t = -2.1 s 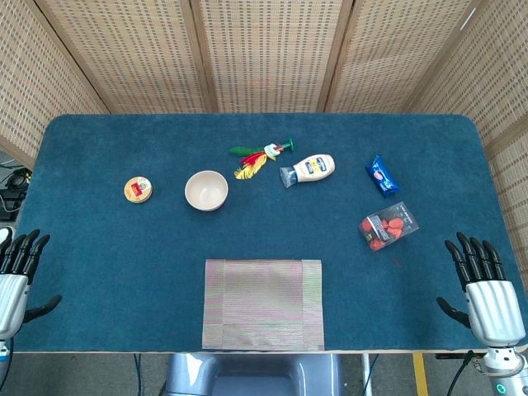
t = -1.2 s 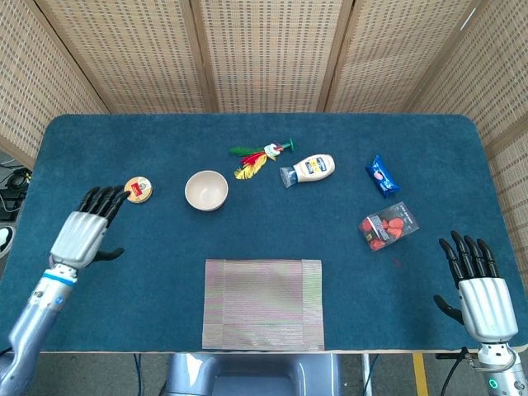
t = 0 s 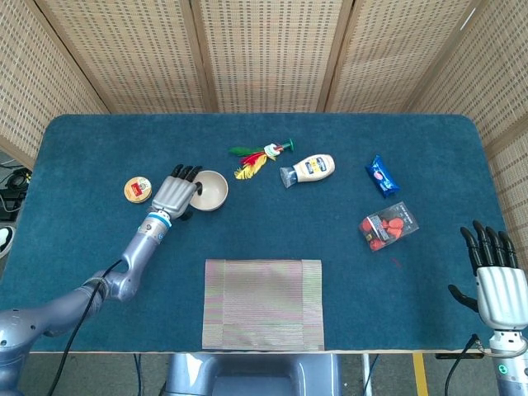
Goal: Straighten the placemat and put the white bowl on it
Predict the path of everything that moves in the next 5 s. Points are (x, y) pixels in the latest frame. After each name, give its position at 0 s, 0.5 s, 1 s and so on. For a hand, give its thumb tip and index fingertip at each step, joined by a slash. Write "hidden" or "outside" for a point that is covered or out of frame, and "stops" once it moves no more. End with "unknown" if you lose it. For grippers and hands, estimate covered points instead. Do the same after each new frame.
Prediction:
white bowl: (206, 191) (209, 186) (163, 184) (103, 212) (87, 236) stops
left robot hand: (190, 215)/(200, 192) (193, 208)/(199, 196) (148, 209)/(151, 200) (91, 239)/(94, 230) (86, 266)/(84, 212) (126, 286)/(136, 254) (167, 321)/(180, 309) (188, 338)/(199, 331) (201, 341)/(208, 337) (206, 342)/(216, 337) (210, 342)/(219, 338)
right robot hand: (450, 286)/(461, 229) (448, 287)/(460, 229) (443, 292)/(454, 233) (436, 296)/(446, 238) (436, 297)/(445, 239) (437, 296)/(447, 238) (438, 294)/(448, 236) (440, 292)/(451, 234) stops

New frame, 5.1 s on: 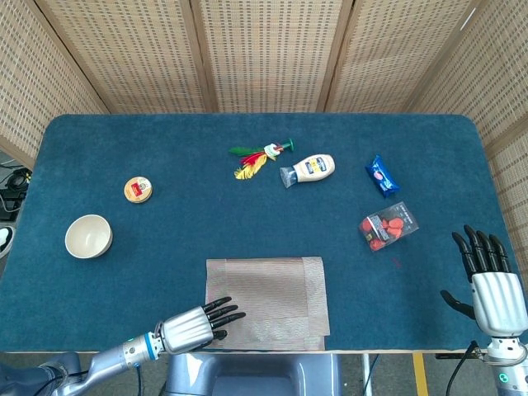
woven beige placemat: (265, 304) (266, 303) (266, 303) (269, 299) (265, 299) (260, 263) (231, 251) stops
left robot hand: (210, 342)/(219, 338) (213, 341)/(221, 337) (216, 340)/(223, 336) (224, 324)/(229, 322) (230, 266)/(237, 255) (192, 209)/(197, 198) (145, 207)/(144, 185) (103, 232)/(88, 172) (64, 263)/(46, 201) (63, 269)/(51, 206) (66, 269)/(56, 206)
right robot hand: (441, 291)/(453, 233) (441, 292)/(453, 234) (441, 292)/(452, 234) (440, 293)/(451, 234) (439, 293)/(450, 234) (439, 291)/(450, 234) (432, 294)/(437, 237) (394, 299)/(380, 249) (344, 304)/(313, 267) (318, 302)/(283, 274) (307, 296)/(273, 273)

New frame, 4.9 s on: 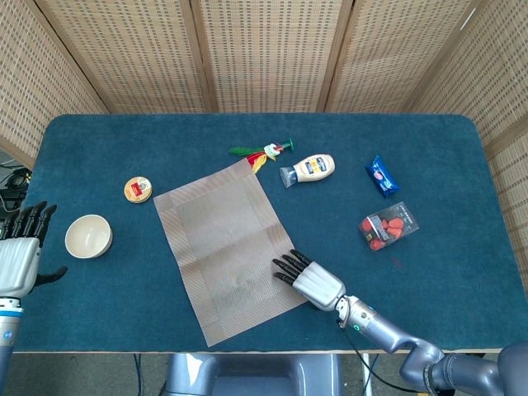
woven beige placemat: (231, 252) (230, 250) (228, 247) (229, 248) (231, 252) (267, 274) (280, 264) (293, 246) stops
left robot hand: (66, 269)/(56, 206) (66, 268)/(55, 205) (68, 269)/(59, 206) (70, 270)/(61, 208) (71, 270)/(63, 208) (74, 273)/(67, 211) (73, 271)/(66, 209) (71, 269)/(63, 207) (82, 268)/(78, 207) (122, 265)/(131, 214) (171, 265)/(195, 233)
right robot hand: (309, 297)/(274, 274) (302, 291)/(269, 270) (297, 289)/(270, 271) (297, 287)/(285, 276) (300, 294)/(290, 284) (346, 303)/(337, 294) (349, 254)/(321, 239) (348, 217)/(318, 202) (373, 224)/(346, 195) (416, 254)/(405, 203) (431, 276)/(442, 220)

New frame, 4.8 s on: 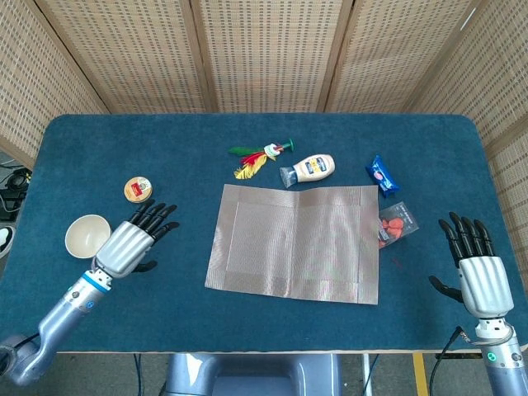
woven beige placemat: (296, 244) (296, 244) (296, 244) (297, 244) (299, 243) (299, 243) (296, 244) (279, 255) (259, 267) (250, 270) (249, 270)
left robot hand: (156, 263)/(178, 224) (193, 267)/(220, 247) (208, 271)/(230, 258) (217, 271)/(239, 260) (221, 272)/(240, 263) (221, 277)/(232, 269) (220, 281)/(230, 274) (203, 298)/(213, 291) (183, 315)/(193, 309) (165, 309)/(176, 297) (131, 292)/(146, 255)

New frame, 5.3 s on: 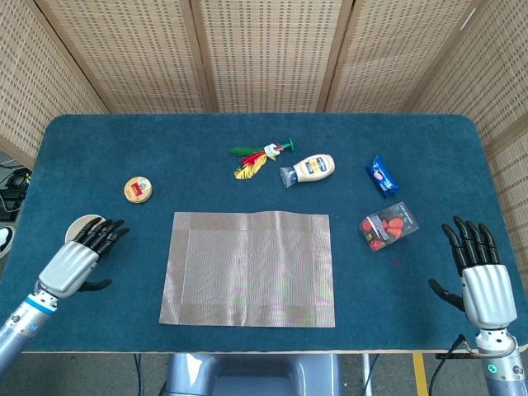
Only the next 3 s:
white bowl: (88, 236) (88, 236) (89, 235) (99, 224) (190, 239) (256, 269) (253, 269)
left robot hand: (111, 281)/(129, 230) (75, 271)/(81, 238) (78, 259)/(80, 251) (87, 250)/(90, 243) (169, 259)/(175, 252) (233, 279)/(238, 276) (233, 281)/(243, 271)
right robot hand: (430, 280)/(443, 225) (429, 282)/(441, 226) (429, 281)/(441, 225) (429, 281)/(443, 224) (434, 279)/(450, 222) (440, 276)/(458, 219) (441, 275)/(460, 218)

